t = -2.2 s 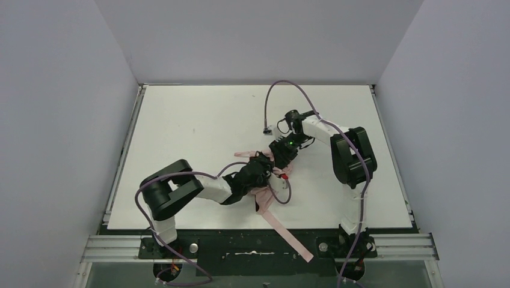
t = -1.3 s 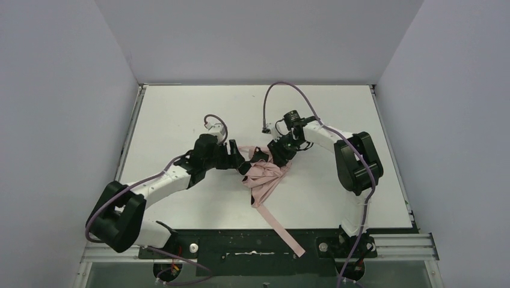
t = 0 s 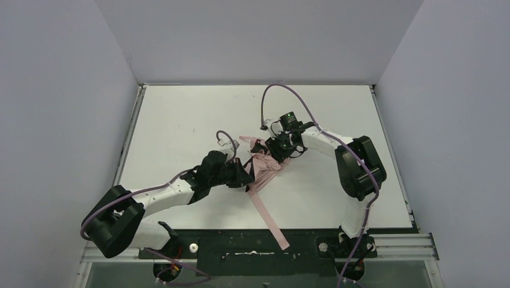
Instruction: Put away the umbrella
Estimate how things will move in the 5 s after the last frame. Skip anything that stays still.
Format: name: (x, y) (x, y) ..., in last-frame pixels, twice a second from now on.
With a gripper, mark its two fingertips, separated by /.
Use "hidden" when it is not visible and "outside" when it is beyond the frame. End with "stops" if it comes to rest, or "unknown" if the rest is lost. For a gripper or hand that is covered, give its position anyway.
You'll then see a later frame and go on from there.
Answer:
pink folding umbrella: (265, 165) (264, 165) (263, 173) (262, 180) (262, 181) (262, 181) (263, 182) (265, 183) (267, 182) (270, 179) (273, 178)
robot's left gripper: (253, 180)/(254, 180) (239, 187)/(245, 186) (206, 140)/(227, 142) (235, 138)/(249, 148) (251, 153)/(259, 165) (253, 162)/(259, 173) (255, 166)/(257, 171) (258, 169)/(260, 174) (255, 169)/(257, 175) (259, 166)/(260, 172) (262, 165)/(263, 171)
robot's right gripper: (275, 160)/(280, 155) (276, 157)/(281, 150) (274, 162)/(275, 153) (270, 168)/(270, 160) (270, 169)/(269, 161) (270, 169)/(270, 161) (270, 170)/(270, 162) (277, 176)/(277, 160) (286, 165)/(299, 147) (312, 122)/(336, 118) (285, 139)/(300, 130)

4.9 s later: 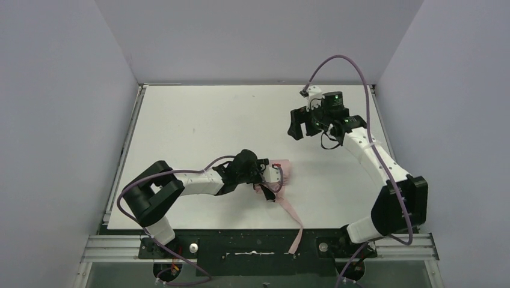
pink folding umbrella: (273, 178) (274, 178) (274, 177) (273, 177) (271, 174) (267, 172) (263, 173) stops
robot's left gripper: (262, 165)/(262, 172) (263, 163)/(263, 170) (264, 163)/(264, 170) (263, 164)/(263, 171) (258, 158)/(264, 176) (215, 133)/(233, 143) (228, 130)/(243, 141) (246, 140)/(256, 154) (255, 160)/(261, 173) (259, 166)/(262, 174) (260, 168)/(262, 174)
robot's right gripper: (289, 132)/(306, 124) (278, 157)/(289, 147) (274, 172)/(281, 163) (276, 172)/(279, 169) (275, 170)/(278, 165) (272, 168)/(274, 161) (271, 169)/(271, 162) (271, 170)/(271, 163) (271, 170)/(271, 163) (271, 170)/(271, 163) (273, 174)/(274, 161)

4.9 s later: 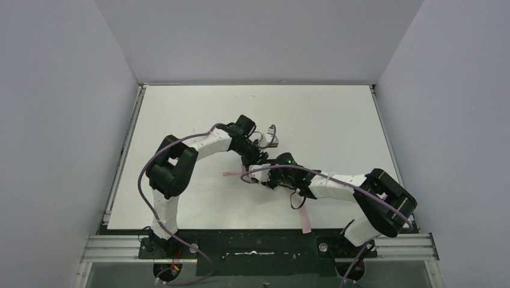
pink folding umbrella: (262, 173) (262, 169) (262, 166) (262, 164) (261, 162) (261, 160) (260, 162) (260, 163) (261, 164) (261, 157) (261, 156)
robot's left gripper: (259, 167)/(261, 174) (257, 165)/(259, 171) (255, 163)/(258, 169) (254, 162)/(257, 168) (253, 159)/(256, 164) (253, 158)/(257, 162) (252, 160)/(257, 164) (251, 162)/(256, 165) (252, 163)/(257, 167) (252, 153)/(257, 159) (253, 153)/(257, 158)
robot's right gripper: (271, 171)/(272, 162) (279, 170)/(286, 155) (299, 172)/(317, 171) (295, 188)/(309, 188) (298, 189)/(300, 188) (288, 199)/(290, 199) (278, 209)/(280, 208) (277, 214)/(279, 213) (284, 214)/(286, 213) (287, 223)/(292, 217) (293, 192)/(310, 190)

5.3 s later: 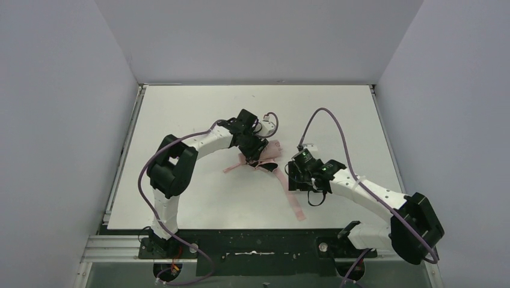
pink folding umbrella: (261, 156) (261, 156) (262, 156) (263, 160) (264, 162) (265, 163) stops
robot's left gripper: (253, 153)/(258, 158) (254, 153)/(258, 159) (254, 154)/(258, 159) (257, 157)/(261, 162) (257, 160)/(261, 165) (258, 163)/(262, 168) (257, 161)/(261, 165) stops
robot's right gripper: (291, 187)/(307, 186) (282, 184)/(297, 181) (284, 181)/(288, 180) (282, 193)/(284, 192) (282, 197)/(284, 197) (284, 207)/(287, 207) (283, 213)/(290, 213) (301, 215)/(304, 215) (299, 224)/(305, 222) (280, 208)/(295, 203) (308, 157)/(325, 163)

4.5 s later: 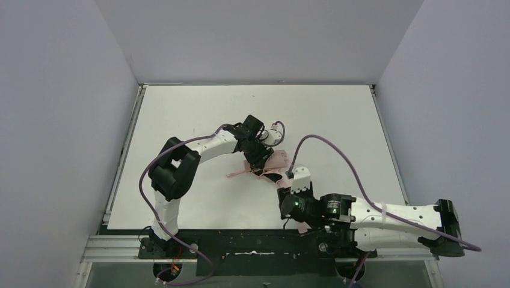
robot's left gripper: (259, 161)/(262, 167) (259, 159)/(263, 165) (262, 159)/(264, 166) (264, 160)/(265, 167) (265, 161)/(265, 167) (264, 161)/(265, 168) (260, 155)/(265, 175) (233, 144)/(249, 162) (237, 135)/(251, 149) (255, 141)/(263, 154) (261, 156)/(268, 169)
robot's right gripper: (280, 205)/(296, 200) (309, 156)/(325, 162) (297, 126)/(312, 122) (287, 150)/(293, 139) (281, 165)/(284, 155) (280, 167)/(281, 162) (279, 169)/(280, 165) (280, 172)/(281, 166) (281, 170)/(281, 163) stops

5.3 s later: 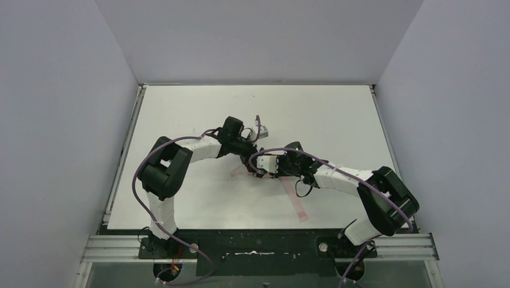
robot's right gripper: (280, 166)/(280, 160) (280, 165)/(280, 160) (279, 167)/(286, 152) (294, 174)/(310, 173) (300, 200)/(315, 203) (299, 207)/(313, 208) (299, 206)/(305, 207) (298, 207)/(300, 207) (283, 208)/(285, 208) (278, 212)/(280, 212) (280, 213)/(284, 213)

